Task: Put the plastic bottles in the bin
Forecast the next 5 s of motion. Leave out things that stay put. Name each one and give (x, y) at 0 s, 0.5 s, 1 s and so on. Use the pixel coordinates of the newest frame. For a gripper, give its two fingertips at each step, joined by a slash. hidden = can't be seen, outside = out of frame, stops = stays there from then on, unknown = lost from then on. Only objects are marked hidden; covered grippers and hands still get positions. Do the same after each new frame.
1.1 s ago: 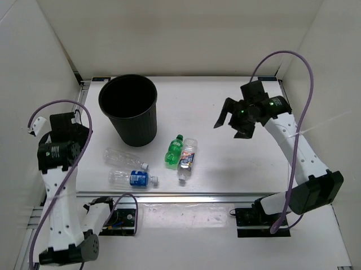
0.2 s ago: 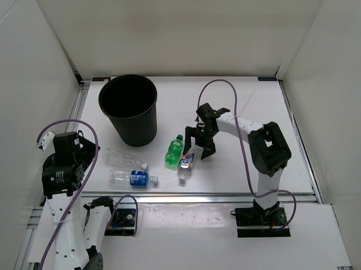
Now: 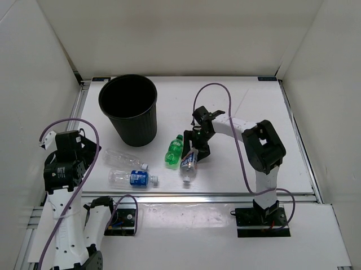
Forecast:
clear bottle with orange and blue label: (190, 161) (189, 128) (144, 76) (133, 91) (129, 117) hidden hidden hidden hidden hidden hidden
green bottle: (174, 151) (174, 151) (174, 151) (174, 151) (174, 151) (174, 151) (171, 131) (166, 98) (147, 60) (133, 103) (138, 107)
robot's left gripper: (81, 167)/(94, 148) (82, 168)/(95, 149) (88, 168)/(100, 150) (89, 166)/(102, 149) (89, 170)/(102, 153) (90, 172)/(103, 154) (90, 172)/(102, 154) (91, 173)/(103, 155) (96, 174)/(108, 157) (104, 171)/(116, 155) (109, 178)/(118, 160)
robot's right gripper: (183, 158)/(196, 161) (183, 122)/(195, 123) (131, 79)/(143, 75) (127, 81)/(144, 76) (197, 99)/(214, 105) (179, 142)/(195, 149) (167, 150)/(179, 156) (171, 132)/(178, 135) (142, 64)/(148, 65) (136, 83)/(151, 84) (171, 79)/(187, 78)

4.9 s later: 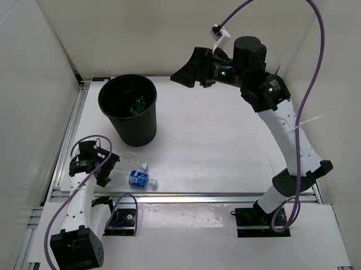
clear bottle with blue label: (132, 178) (133, 176) (134, 177) (132, 172) (116, 127) (110, 95) (121, 105) stops
clear unlabelled bottle: (125, 159) (126, 158) (126, 157) (125, 160) (124, 163) (124, 163) (126, 160) (125, 161) (125, 162) (128, 164) (109, 128)
robot's left gripper: (109, 178)/(118, 161) (111, 173)/(118, 156) (118, 184)/(126, 166) (118, 175)/(124, 162) (92, 123)/(100, 110) (80, 83)/(93, 66) (86, 126)/(95, 109) (116, 167)/(121, 150) (116, 168)/(122, 152) (121, 165)/(125, 155) (100, 131)/(105, 120)
robot's right gripper: (172, 76)/(187, 75) (174, 92)/(190, 92) (181, 100)/(198, 100) (187, 103)/(203, 103) (198, 110)/(214, 112) (202, 107)/(218, 110) (210, 111)/(226, 113) (209, 112)/(224, 115) (210, 113)/(225, 116) (210, 115)/(225, 117) (213, 118)/(228, 122)

